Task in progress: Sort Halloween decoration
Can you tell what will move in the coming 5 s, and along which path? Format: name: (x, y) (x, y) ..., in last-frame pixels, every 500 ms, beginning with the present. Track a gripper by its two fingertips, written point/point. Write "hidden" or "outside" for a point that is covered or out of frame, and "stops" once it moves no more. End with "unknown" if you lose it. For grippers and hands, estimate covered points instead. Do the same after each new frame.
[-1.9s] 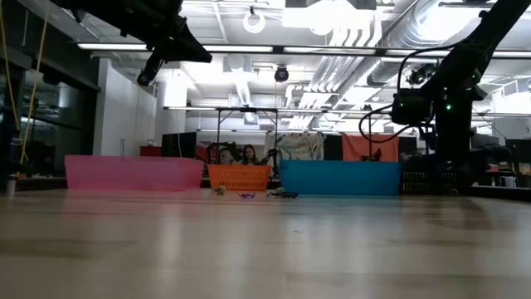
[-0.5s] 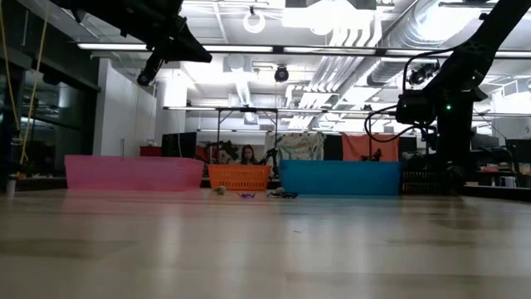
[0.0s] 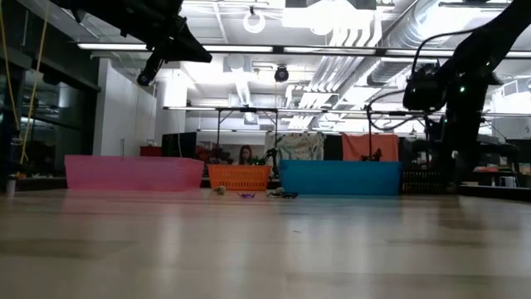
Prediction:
small dark Halloween ornament: (452, 189) (404, 134) (329, 12) hidden (283, 27) (200, 83) (165, 111) hidden hidden hidden hidden
robot's left gripper: (211, 60)/(211, 60) (209, 53)/(209, 53) outside outside outside outside outside outside outside outside outside
robot's right gripper: (447, 189)/(452, 189) (397, 134)/(401, 138) (323, 14)/(322, 20) outside/(297, 0) (278, 28)/(279, 33) (182, 80)/(184, 84) (159, 132)/(162, 134) (159, 136)/(171, 146) (202, 88)/(208, 99) (281, 90)/(283, 109) (307, 1)/(306, 25)

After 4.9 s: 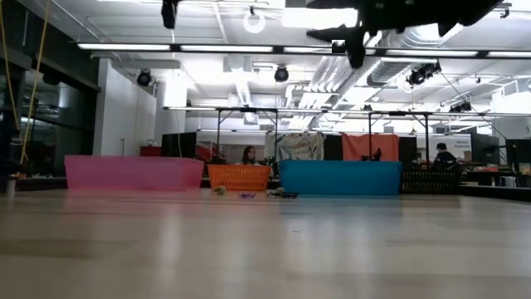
small beige toy skull: (219, 190) (219, 190) (219, 190) (219, 190) (219, 190) (219, 190) (219, 190) (222, 180) (235, 140) hidden hidden
robot's left gripper: outside (232, 10)/(232, 10) (232, 9)/(232, 9) (232, 60)/(233, 58) (223, 159)/(221, 161) (223, 192)/(220, 194) (218, 197)/(217, 198) (218, 196)/(218, 196) (240, 112)/(240, 111) outside outside
robot's right gripper: (306, 9)/(306, 34) outside/(304, 17) outside/(304, 12) (309, 10)/(309, 11) (316, 20)/(316, 20) (319, 31)/(319, 31) (320, 36)/(320, 36) (321, 37)/(321, 37) (320, 38)/(320, 38) (316, 22)/(316, 22) (316, 21)/(316, 21)

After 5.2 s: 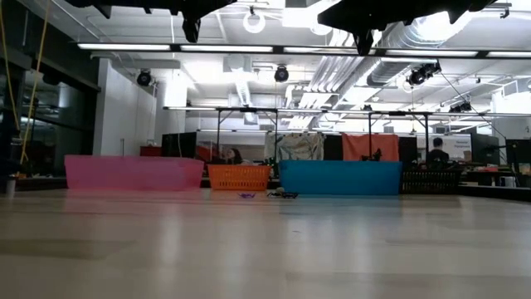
robot's left gripper: outside (179, 123)/(181, 122) (137, 173)/(141, 173) (135, 177)/(144, 177) (173, 124)/(183, 120) (207, 19)/(207, 6) (202, 18)/(202, 18) (202, 22)/(202, 22) (199, 41)/(199, 41) (200, 47)/(200, 47) (200, 50)/(200, 50)
robot's right gripper: (316, 21)/(316, 21) (316, 22)/(316, 22) (317, 29)/(317, 29) (319, 38)/(319, 38) (317, 34)/(317, 34) (316, 27)/(316, 27) (316, 27)/(316, 27) (326, 17)/(326, 21) outside outside outside

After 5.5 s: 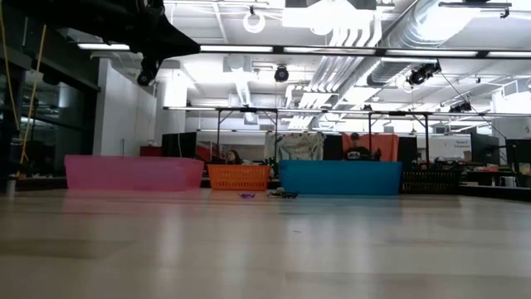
small round Halloween ornament: hidden hidden hidden hidden hidden hidden hidden hidden (325, 45) (308, 24) (293, 38)
robot's left gripper: (200, 51)/(200, 51) (199, 53)/(199, 53) (199, 54)/(199, 54) (199, 54)/(199, 54) (198, 58)/(198, 58) (198, 58)/(198, 58) (198, 59)/(198, 59) (203, 43)/(203, 43) (208, 18)/(208, 18) (243, 8)/(243, 8) outside
robot's right gripper: outside outside outside outside outside outside outside outside (321, 40)/(321, 45) (304, 16)/(304, 20) (300, 25)/(300, 29)

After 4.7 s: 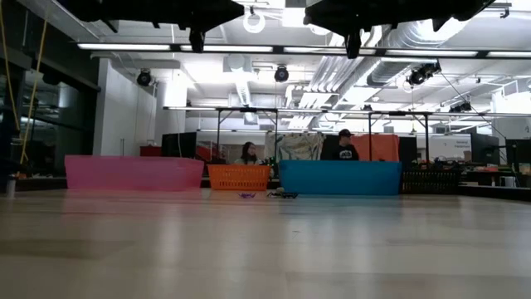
small round Halloween ornament: (307, 20) (283, 51) (216, 98) (176, 126) hidden hidden hidden hidden hidden hidden hidden
robot's left gripper: (245, 12)/(245, 12) outside outside outside outside outside outside (208, 16)/(208, 16) stops
robot's right gripper: (304, 15)/(304, 20) (278, 49)/(279, 52) (192, 103)/(194, 105) (170, 127)/(173, 130) (171, 112)/(179, 123) (262, 117)/(264, 126) (300, 35)/(299, 55) (298, 2)/(295, 22) (294, 17)/(294, 18) (293, 25)/(293, 26) (272, 97)/(273, 98)

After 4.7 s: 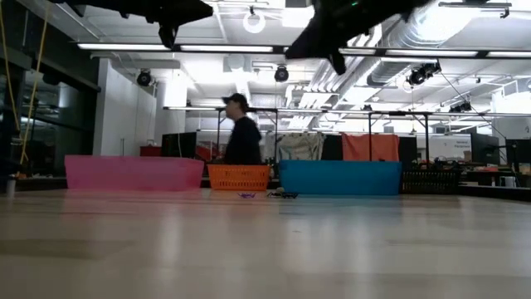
small gray toy skull: (280, 191) (280, 191) (280, 191) (280, 191) (280, 191) (280, 191) (281, 191) (282, 191) (284, 191) (283, 191) (264, 164)
robot's right gripper: (284, 59)/(285, 60) (270, 135)/(275, 137) (279, 172)/(290, 174) (274, 186)/(285, 187) (271, 184)/(283, 186) (273, 187)/(284, 188) (273, 198)/(284, 199) (278, 201)/(289, 201) (284, 202)/(287, 202) (284, 202)/(286, 202) (253, 167)/(254, 167)

